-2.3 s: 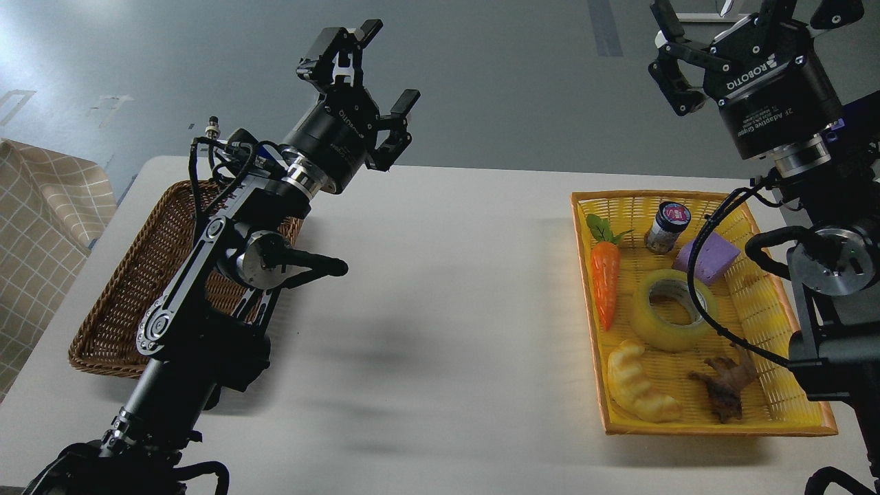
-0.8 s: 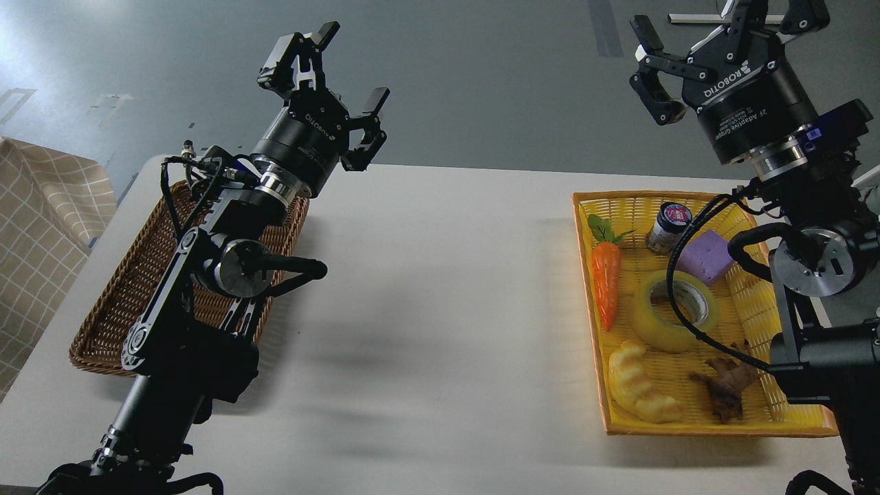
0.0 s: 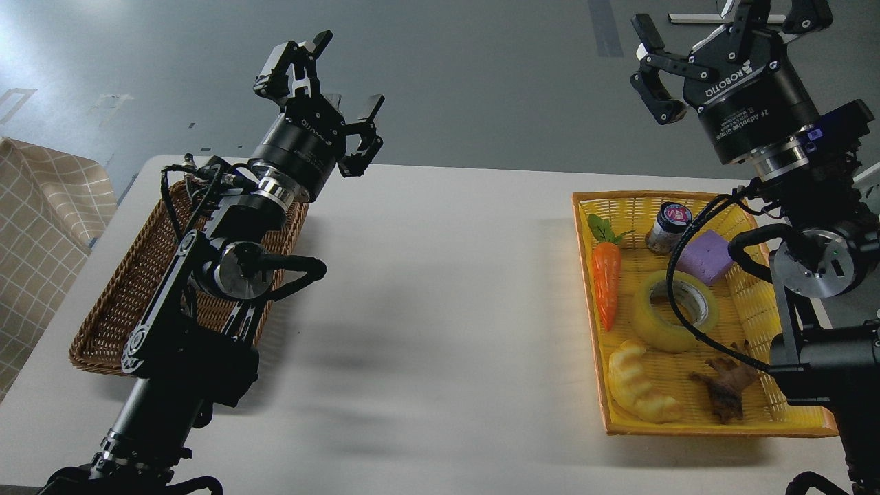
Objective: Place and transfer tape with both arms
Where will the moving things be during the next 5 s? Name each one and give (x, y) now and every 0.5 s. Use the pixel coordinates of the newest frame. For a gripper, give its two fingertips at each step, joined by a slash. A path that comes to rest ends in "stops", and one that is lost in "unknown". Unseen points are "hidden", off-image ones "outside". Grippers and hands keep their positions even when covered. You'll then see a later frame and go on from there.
robot's left gripper: (323, 36)/(372, 93) (320, 21)/(373, 79) (309, 21)/(365, 77) (309, 29)/(364, 84) (308, 32)/(363, 87) (307, 30)/(362, 85) (309, 34)/(363, 89) (300, 36)/(352, 91) (289, 34)/(341, 89) stops
robot's right gripper: outside/(644, 9) outside outside/(670, 37) (710, 79)/(720, 124) (792, 56)/(818, 91) (818, 141)/(877, 156) (753, 218)/(805, 233) (695, 275)/(745, 286) (700, 266)/(753, 271) (678, 287)/(728, 292) (669, 296)/(715, 300)

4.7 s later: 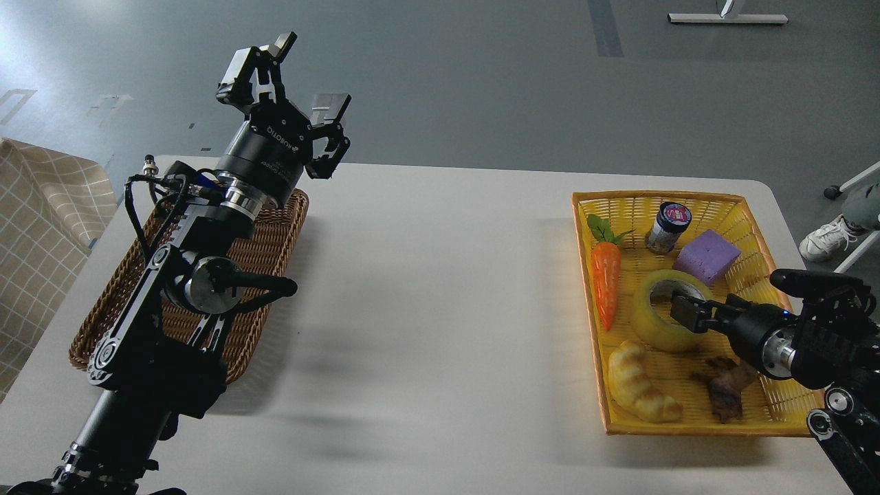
yellow tape roll: (675, 311) (675, 311) (672, 311) (675, 239) (674, 166) (597, 176) (513, 217) (433, 257) (429, 287) (430, 290) (434, 298)
robot's left gripper: (288, 36)/(340, 92) (283, 37)/(334, 92) (280, 39)/(332, 94) (279, 52)/(328, 106) (280, 60)/(328, 113) (276, 68)/(323, 120) (258, 81)/(307, 131) (240, 95)/(291, 142) stops
robot's right gripper: (672, 295)/(721, 300) (671, 299)/(710, 302) (683, 301)/(701, 303) (703, 270)/(710, 271) (702, 163)/(709, 164) (564, 134)/(570, 134) (493, 190)/(497, 189) (458, 245)/(463, 244) (451, 274)/(456, 273) (453, 269)/(458, 268) (451, 285)/(459, 282)

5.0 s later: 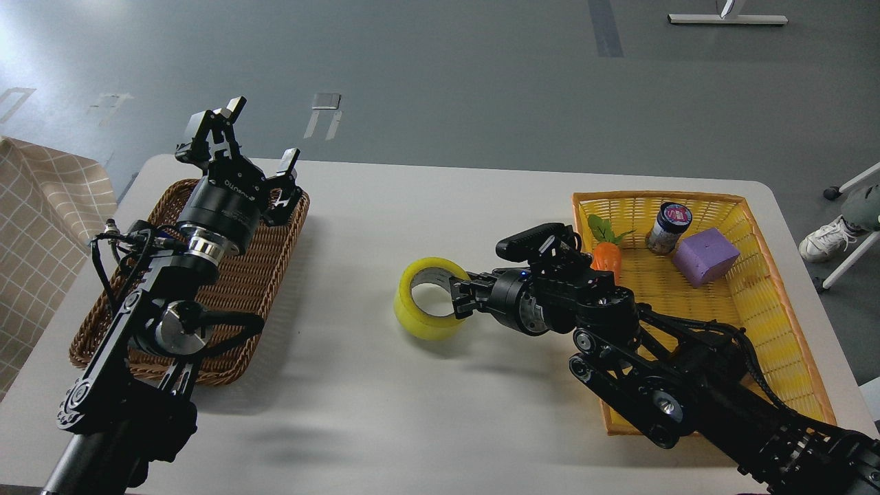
yellow tape roll: (435, 298) (453, 294) (472, 285) stops
robot's left gripper: (238, 100)/(289, 147) (238, 103)/(288, 149) (238, 108)/(288, 154) (240, 109)/(290, 155) (232, 64)/(283, 115) outside/(241, 18) (282, 13)/(341, 65) (381, 45)/(408, 99) (414, 136)/(375, 152) (442, 201)/(395, 200) (440, 228)/(395, 223)
robot's right gripper: (452, 285)/(459, 282) (448, 291)/(490, 278) (487, 253)/(535, 250) (466, 156)/(514, 164) (513, 33)/(534, 80) outside/(671, 45) outside/(814, 12) outside/(820, 32) outside/(813, 56) outside/(820, 38) outside/(829, 13)

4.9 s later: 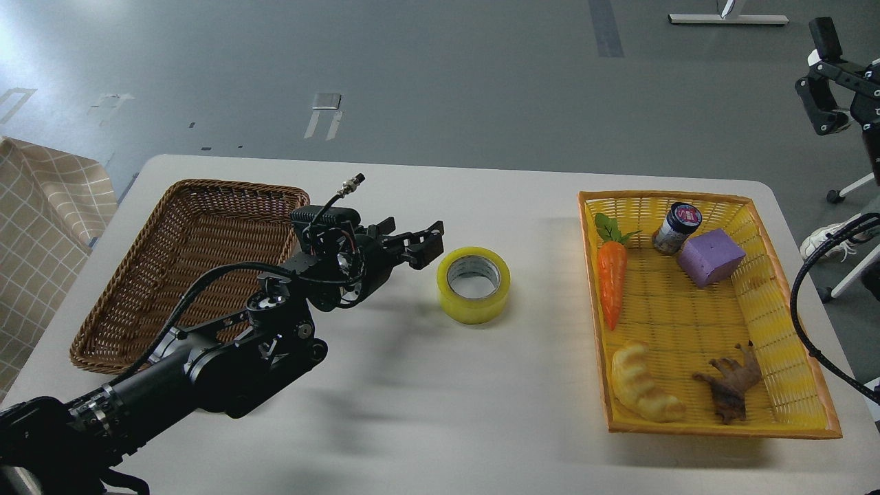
yellow tape roll: (473, 285) (473, 285) (473, 285) (473, 285) (473, 285) (473, 285) (470, 285) (466, 286) (462, 285) (441, 249) (372, 196)
robot's left gripper: (443, 225)/(398, 222) (463, 231)/(416, 223) (469, 249)/(422, 241) (464, 255)/(417, 247) (472, 258)/(424, 250) (467, 265)/(419, 257) (461, 276)/(423, 268) (448, 272)/(430, 268) (452, 272)/(436, 268) (456, 238)/(439, 234) (413, 194)/(396, 190)
robot's right gripper: outside/(827, 13) outside/(830, 14) outside/(827, 17) outside/(825, 24) outside/(821, 36) outside/(819, 45) outside/(816, 56) outside/(813, 67) outside/(809, 82) outside/(807, 87) outside/(805, 91)

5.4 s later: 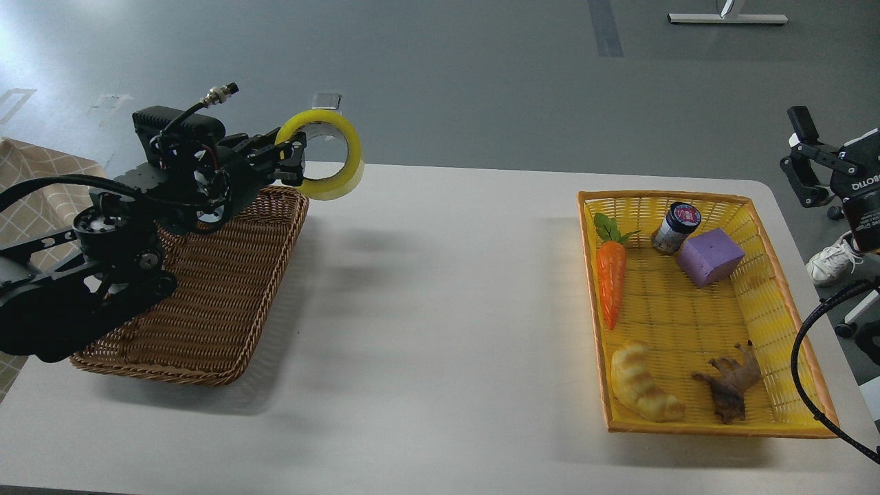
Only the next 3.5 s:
yellow tape roll: (319, 155) (253, 137) (207, 183) (186, 236) (190, 259) (191, 268) stops
robot's left gripper: (316, 142)/(297, 138) (229, 113)/(208, 108) (184, 173)/(164, 168) (167, 224)/(147, 220) (178, 251)/(154, 247) (183, 259)/(130, 250) (165, 121)/(136, 151) outside/(296, 48)
robot's right gripper: outside/(803, 101) outside/(800, 112) outside/(800, 121) outside/(799, 132) outside/(798, 132) outside/(792, 137) (872, 84)/(786, 136) outside/(795, 103)

